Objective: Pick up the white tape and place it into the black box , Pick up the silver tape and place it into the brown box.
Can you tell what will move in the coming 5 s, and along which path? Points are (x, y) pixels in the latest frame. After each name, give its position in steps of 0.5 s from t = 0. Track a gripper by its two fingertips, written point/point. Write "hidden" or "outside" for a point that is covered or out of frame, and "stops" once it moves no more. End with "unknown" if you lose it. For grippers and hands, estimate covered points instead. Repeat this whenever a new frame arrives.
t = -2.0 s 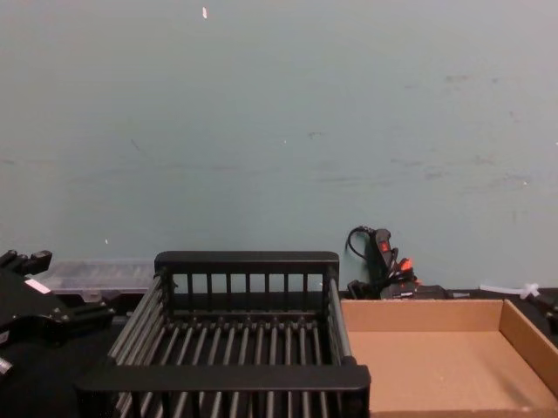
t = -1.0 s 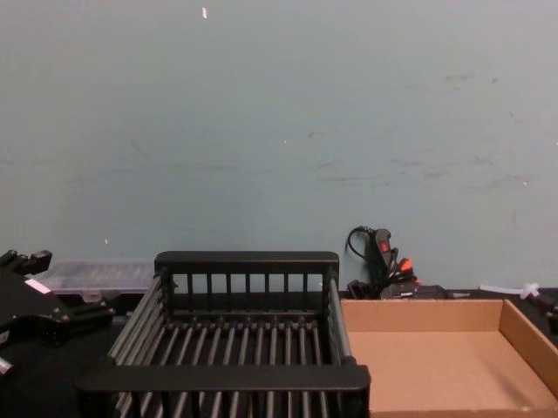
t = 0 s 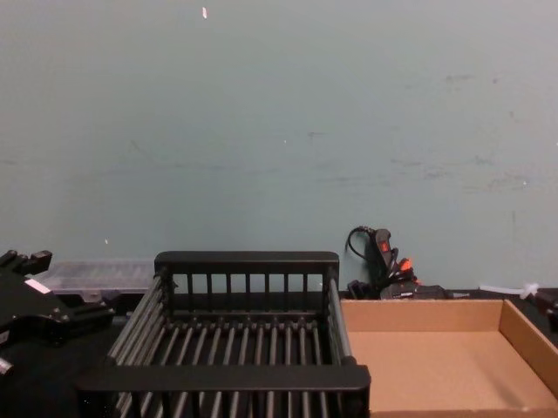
robot's right gripper: (541, 290)/outside (543, 289)/outside (539, 304)/outside (532, 354)/outside (527, 408)/outside outside outside outside outside outside outside

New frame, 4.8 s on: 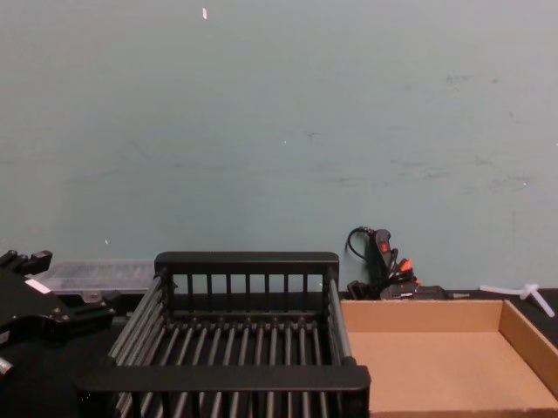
silver tape roll: hidden hidden hidden (525, 367) (498, 345) (475, 334) (469, 358) (470, 369) (473, 374) stops
robot's right gripper: outside outside outside (536, 334)/(547, 330) (512, 294)/(523, 290) (482, 307)/(492, 303) (479, 329)/(489, 325) (475, 328)/(492, 322) (460, 333)/(504, 317) (454, 333)/(512, 313) (460, 304)/(519, 286)

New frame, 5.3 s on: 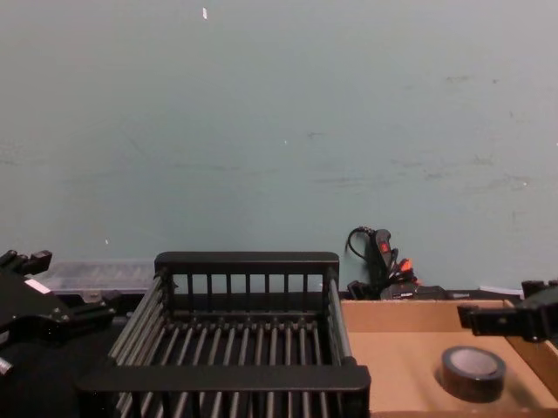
robot's right gripper: (463, 304)/(523, 285) (457, 368)/(520, 343) outside/(485, 402) outside outside outside outside outside stops

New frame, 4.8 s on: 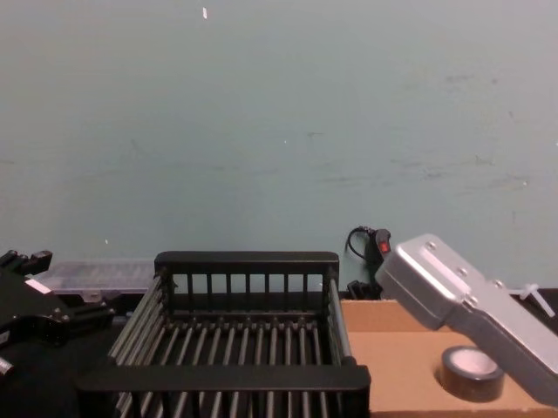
white tape roll: hidden hidden hidden hidden hidden hidden hidden (304, 404) (318, 343) (314, 304) (299, 294)
robot's right gripper: outside outside outside outside outside outside outside (332, 370)/(340, 364) (344, 293)/(351, 289) (342, 266)/(349, 262) (327, 262)/(333, 258)

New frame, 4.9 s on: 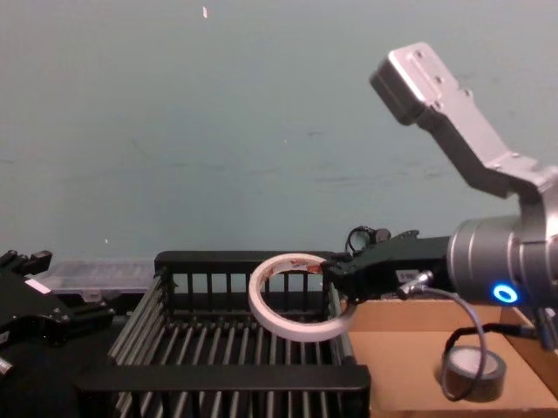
white tape roll: (303, 297) (286, 284) (269, 293) (264, 307) (285, 339) stops
robot's right gripper: (328, 262)/(335, 258) (313, 248)/(320, 244) (296, 255)/(302, 250) (290, 270)/(296, 266) (286, 274)/(299, 265) (270, 283)/(311, 255) (265, 282)/(320, 246) (333, 235)/(392, 203) (439, 258)/(502, 230) (473, 301)/(539, 275) (475, 307)/(541, 281)

